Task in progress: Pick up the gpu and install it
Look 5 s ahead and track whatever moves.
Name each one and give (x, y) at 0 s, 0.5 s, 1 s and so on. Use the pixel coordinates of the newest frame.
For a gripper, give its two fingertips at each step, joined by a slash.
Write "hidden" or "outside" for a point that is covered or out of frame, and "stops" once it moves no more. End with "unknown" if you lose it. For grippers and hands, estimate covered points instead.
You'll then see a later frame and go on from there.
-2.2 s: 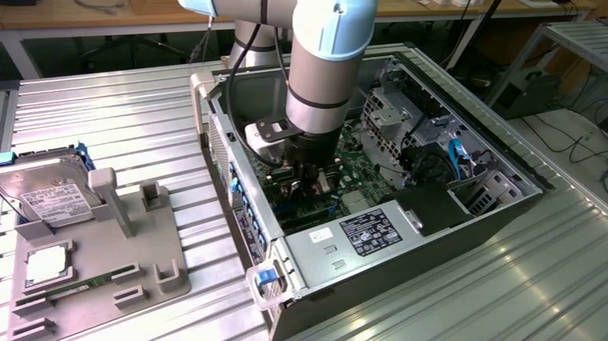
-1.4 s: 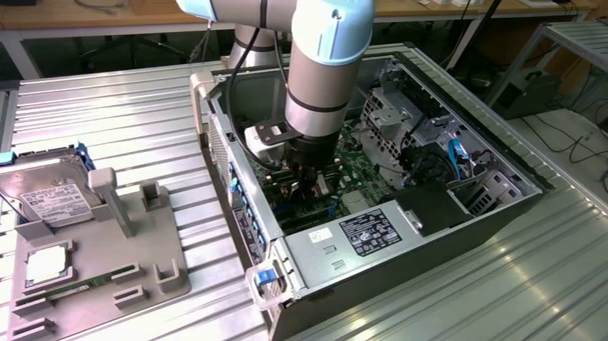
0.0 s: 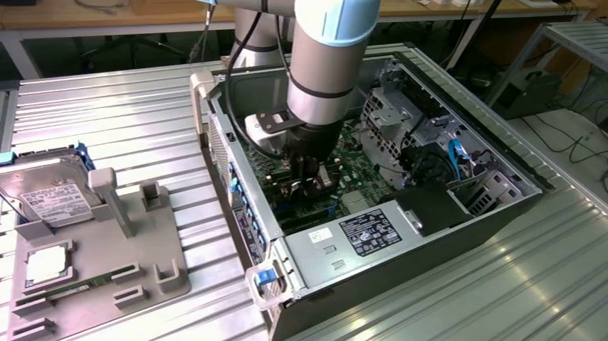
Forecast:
gripper: (297, 181)/(305, 196) (299, 173)/(308, 188) (300, 170)/(308, 184) (303, 176)/(305, 178) (304, 177)/(304, 177) (304, 176)/(304, 177) (304, 176)/(304, 177) (303, 176)/(303, 177) (300, 177)/(300, 178) (296, 178)/(296, 179) (289, 180)/(289, 181)

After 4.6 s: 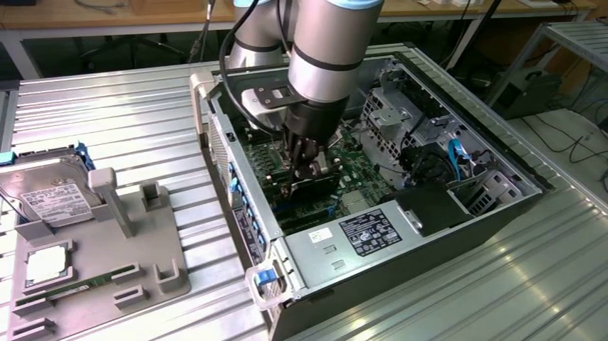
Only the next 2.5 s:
gripper: (295, 179)/(295, 179) (288, 180)/(288, 181) (286, 181)/(286, 181) (280, 182)/(280, 182) (272, 182)/(272, 182) (268, 181)/(268, 182)

